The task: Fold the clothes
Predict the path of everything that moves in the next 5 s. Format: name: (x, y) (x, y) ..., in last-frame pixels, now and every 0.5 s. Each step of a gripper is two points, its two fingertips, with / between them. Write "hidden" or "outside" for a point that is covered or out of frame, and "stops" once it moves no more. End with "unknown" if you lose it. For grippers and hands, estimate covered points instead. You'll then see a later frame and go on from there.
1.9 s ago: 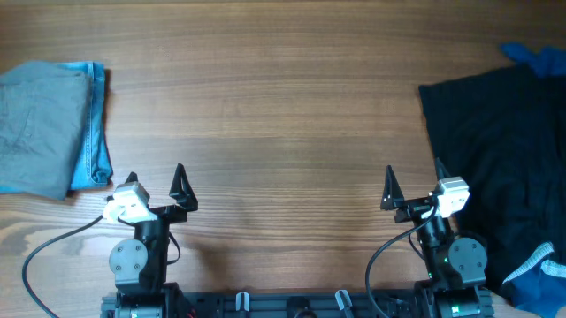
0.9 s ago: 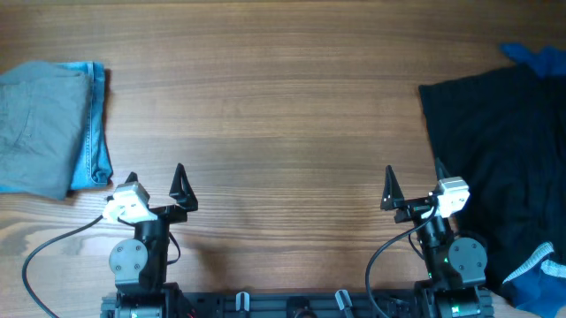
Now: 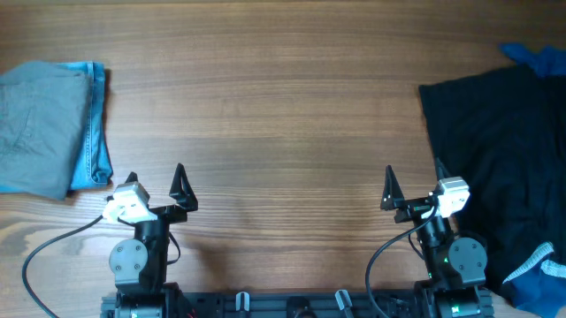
black shorts: (506, 163) (506, 163) (506, 163) (506, 163) (506, 163) (504, 162) (500, 158) (492, 152) (464, 139) (432, 128) (404, 122)
robot's left gripper: (135, 174)/(179, 166) (138, 174)/(180, 164) (140, 173)/(183, 158) (143, 175)/(185, 158) (142, 171)/(185, 155) stops
robot's right gripper: (389, 168)/(435, 160) (390, 166)/(436, 160) (386, 151)/(433, 149) (391, 117)/(437, 115) (416, 128)/(457, 133) (438, 130)/(451, 133) (443, 135)/(444, 135) (477, 50)/(478, 50) (434, 20)/(435, 20) (366, 26)/(367, 26) (324, 49)/(359, 51)

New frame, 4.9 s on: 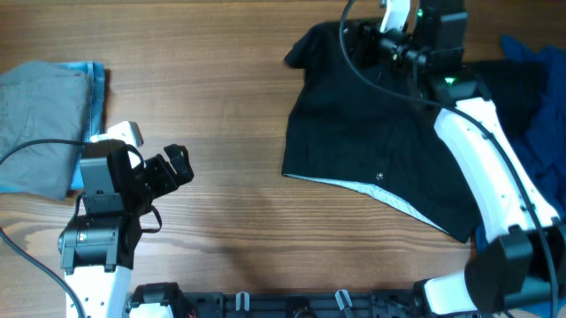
black shorts: (405, 122) (400, 122) (400, 122) (400, 122) (378, 124) (325, 128) (272, 132) (249, 134) stops
robot's left gripper: (141, 168)/(184, 152) (142, 163)/(183, 144) (175, 159)/(207, 137) (232, 170)/(258, 148) (291, 163)/(315, 148) (293, 175)/(293, 175) (175, 108)/(175, 108) (162, 156)/(187, 121) (197, 227)/(232, 201) (212, 242)/(251, 221) (219, 247)/(259, 228)
robot's right gripper: (323, 31)/(354, 29) (375, 107)/(420, 113) (383, 123)/(429, 128) (400, 125)/(445, 133) (402, 127)/(447, 136) (402, 127)/(447, 136) (401, 124)/(446, 133) (391, 124)/(434, 135) (368, 167)/(404, 179) (367, 173)/(393, 186) (365, 184)/(396, 202)

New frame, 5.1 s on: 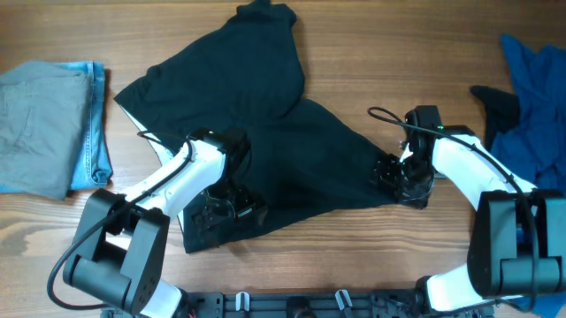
black shorts: (249, 134) (249, 134) (252, 133) (272, 134) (272, 134) (272, 134) (272, 134) (270, 139) (284, 137) (308, 129) (316, 117)
robot's left gripper: (219, 246)/(259, 227) (213, 249)/(253, 230) (211, 255)/(248, 233) (229, 262)/(262, 236) (240, 260)/(260, 236) (225, 251)/(239, 230) (233, 249)/(240, 237) (233, 254)/(233, 254) (203, 233)/(203, 233) (206, 208)/(206, 208) (197, 149)/(197, 149)
robot's right gripper: (371, 186)/(402, 203) (366, 196)/(401, 214) (389, 178)/(390, 178) (414, 177)/(415, 178) (414, 177)/(415, 178) (414, 177)/(415, 178) (414, 177)/(415, 178) (413, 181)/(414, 181) (427, 162)/(428, 163) (473, 130)/(474, 131) (458, 57)/(459, 57)

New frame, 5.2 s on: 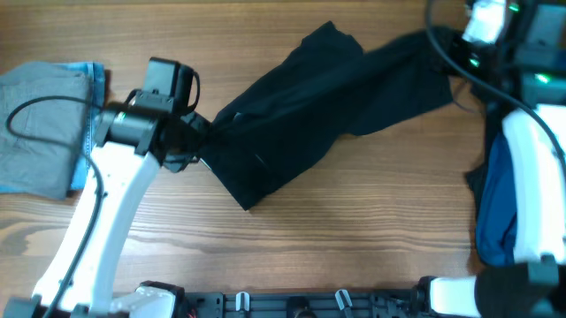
black shorts: (314, 113) (300, 114) (297, 115) (296, 115) (296, 115) (296, 115) (297, 116) (308, 126) (327, 131) (337, 129) (347, 128)
robot's left gripper: (192, 142)/(192, 142) (205, 157)/(205, 157) (182, 190)/(211, 160) (174, 183)/(204, 153) (177, 163)/(209, 132) (217, 164)/(259, 147) (227, 177)/(266, 164) (227, 180)/(265, 167) (227, 174)/(256, 162) (197, 152)/(235, 133) (236, 166)/(271, 152)
robot's right gripper: (428, 38)/(430, 38) (373, 27)/(374, 27) (339, 51)/(376, 49) (392, 89)/(430, 97) (391, 97)/(429, 105) (378, 110)/(407, 117) (342, 114)/(365, 119) (364, 153)/(365, 153) (375, 168)/(377, 169) (382, 138)/(422, 151) (388, 122)/(430, 135)

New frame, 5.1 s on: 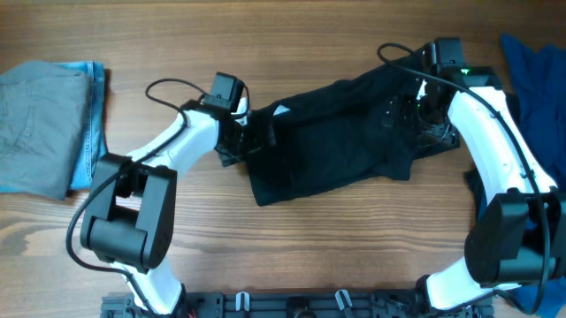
black shorts: (349, 128) (336, 133) (298, 134) (279, 127) (278, 126) (275, 124) (280, 124) (293, 128) (302, 135) (305, 138) (309, 141)
robot's left gripper: (249, 158)/(283, 145) (265, 169)/(265, 169) (211, 112)/(212, 111) (221, 115)/(221, 115) (231, 91)/(231, 91) (236, 98)/(236, 98) (239, 96)/(239, 96) (296, 107)/(296, 107) (305, 108)/(322, 100) (261, 93)/(293, 74) (256, 125)/(287, 108)
robot's right gripper: (388, 122)/(430, 135) (390, 107)/(424, 111) (343, 120)/(343, 120) (264, 140)/(264, 140) (234, 150)/(235, 150) (239, 157)/(240, 157) (317, 116)/(319, 116) (325, 131)/(325, 131) (351, 133)/(357, 134) (376, 94)/(387, 95) (334, 147)/(343, 148)

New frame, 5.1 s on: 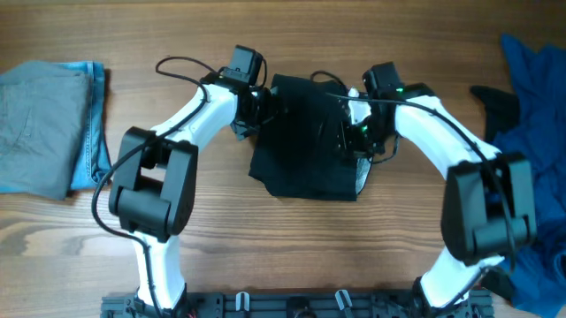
black shorts: (310, 141) (311, 155) (310, 166) (306, 166) (302, 166) (301, 165) (301, 163) (301, 163) (301, 163) (265, 140) (229, 117)
robot's left gripper: (257, 130)/(288, 113) (285, 139)/(286, 139) (261, 180)/(265, 178) (241, 159)/(255, 152) (229, 118)/(262, 109) (226, 143)/(259, 135) (229, 179)/(251, 174) (219, 134)/(259, 121) (233, 147)/(270, 138) (264, 161)/(285, 156) (238, 146)/(239, 146)
robot's right gripper: (332, 154)/(341, 155) (345, 150)/(362, 150) (358, 124)/(378, 125) (357, 124)/(380, 128) (322, 176)/(342, 176) (321, 200)/(342, 200) (330, 144)/(354, 145) (335, 142)/(359, 143) (335, 144)/(360, 145) (336, 146)/(361, 147) (344, 157)/(370, 158)

